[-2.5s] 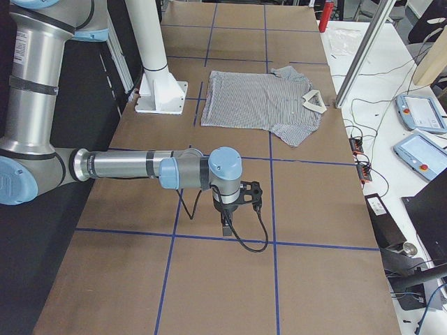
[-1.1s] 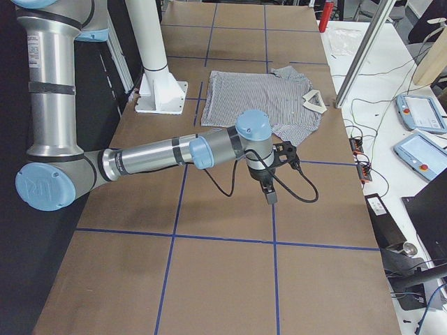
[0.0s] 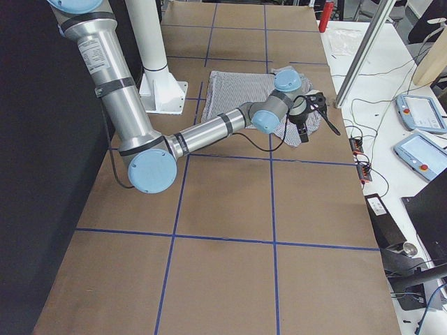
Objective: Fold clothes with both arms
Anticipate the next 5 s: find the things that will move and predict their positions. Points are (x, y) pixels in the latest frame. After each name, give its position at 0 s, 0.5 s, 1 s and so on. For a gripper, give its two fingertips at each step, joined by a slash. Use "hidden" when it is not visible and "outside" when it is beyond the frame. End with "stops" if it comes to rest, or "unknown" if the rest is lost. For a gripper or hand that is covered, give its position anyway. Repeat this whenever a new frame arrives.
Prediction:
robot's right gripper: (302, 123)/(306, 141) (303, 127)/(305, 140) (297, 136)/(299, 146) (295, 140)/(297, 148) (295, 142)/(296, 149) (295, 143)/(296, 147) (299, 136)/(299, 136) (298, 118)/(298, 118) (295, 112)/(295, 112) (296, 112)/(296, 112) (298, 109)/(298, 110)

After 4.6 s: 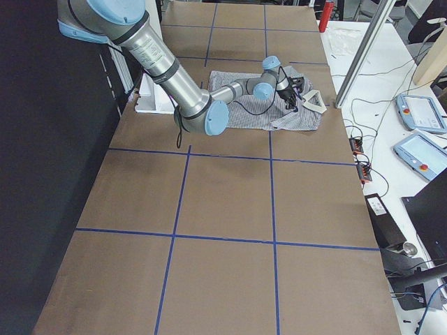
robot's left gripper: outside outside outside outside (286, 12)/(281, 17) (290, 39)/(290, 42) (293, 56)/(294, 60) (294, 62)/(295, 67) (293, 64)/(293, 69) stops
robot's right gripper: (296, 112)/(296, 112) (299, 107)/(298, 110) (302, 95)/(302, 106) (307, 92)/(310, 104) (316, 110)/(322, 125) (318, 135)/(328, 153) (316, 140)/(326, 159) stops

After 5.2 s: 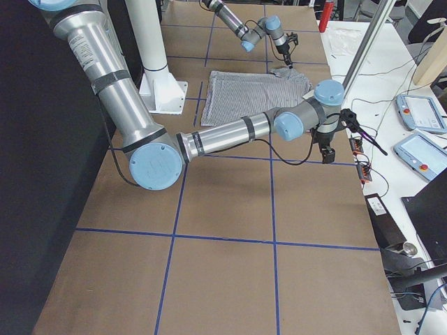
robot's left gripper: (291, 66)/(291, 70) (292, 68)/(292, 68) (294, 67)/(294, 67) (293, 73)/(293, 74) (292, 80)/(292, 80) (292, 81)/(292, 83) (289, 74)/(290, 82) (273, 59)/(272, 67) (251, 54)/(248, 60) (232, 61)/(231, 65) (222, 65)/(222, 69)
robot's right gripper: (315, 143)/(325, 162) (315, 144)/(325, 162) (315, 144)/(325, 162) (315, 143)/(325, 162) (315, 143)/(324, 162) (314, 143)/(324, 161) (309, 137)/(317, 155) (282, 119)/(285, 137) (244, 104)/(241, 119) (218, 102)/(213, 116) (215, 102)/(211, 116)

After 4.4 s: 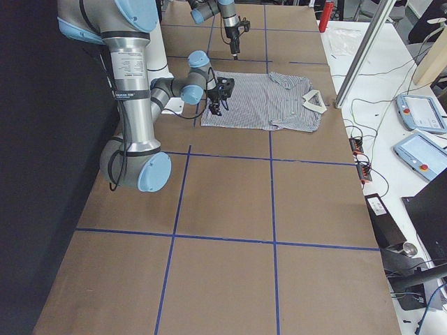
robot's left gripper: (236, 57)/(234, 63) (224, 65)/(224, 68) (218, 68)/(218, 71) (215, 70)/(214, 73) (214, 71)/(213, 75) stops
robot's right gripper: (222, 101)/(217, 115) (215, 102)/(211, 116) (215, 103)/(210, 117) (215, 103)/(210, 117) (215, 103)/(210, 117) (215, 103)/(210, 117) (215, 103)/(211, 117) (215, 102)/(210, 116) (213, 103)/(208, 116) (206, 114)/(202, 122) (204, 119)/(200, 127)

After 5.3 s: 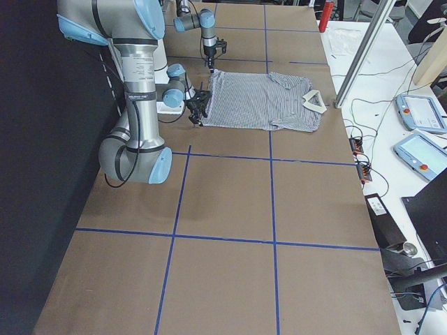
striped polo shirt: (261, 102) (261, 102) (261, 102) (261, 101) (262, 101) (261, 100) (256, 99) (252, 98) (255, 100) (260, 102) (263, 103)
robot's left gripper: (213, 74)/(213, 74) (213, 74)/(213, 74) (213, 74)/(213, 75) (213, 75)/(213, 75) (213, 75)/(213, 75) (212, 68)/(212, 68) (206, 44)/(206, 44) (213, 37)/(213, 37) (241, 41)/(241, 42) (263, 51)/(263, 51) (277, 64)/(277, 64)
robot's right gripper: (207, 118)/(203, 126) (209, 118)/(205, 126) (209, 119)/(205, 126) (208, 120)/(206, 125) (208, 122)/(208, 122) (211, 112)/(211, 112) (200, 90)/(200, 90) (204, 86)/(203, 86) (236, 89)/(236, 89) (268, 101)/(268, 101) (287, 115)/(287, 116)

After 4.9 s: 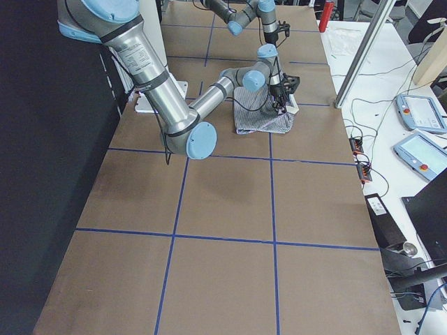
striped polo shirt: (263, 103) (264, 104) (265, 104) (265, 104) (265, 104) (265, 104) (265, 104) (265, 104) (267, 98) (271, 90) (275, 82)
robot's left gripper: (275, 63)/(275, 63) (281, 70)/(281, 70) (281, 70)/(281, 71) (269, 63)/(267, 70) (248, 69)/(247, 75) (243, 73)/(242, 78) (240, 76)/(239, 80) (238, 79)/(238, 80) (241, 76)/(241, 76) (261, 64)/(261, 64) (287, 58)/(287, 58)
robot's right gripper: (285, 113)/(285, 113) (291, 125)/(290, 126) (288, 126)/(288, 128) (290, 117)/(289, 128) stops

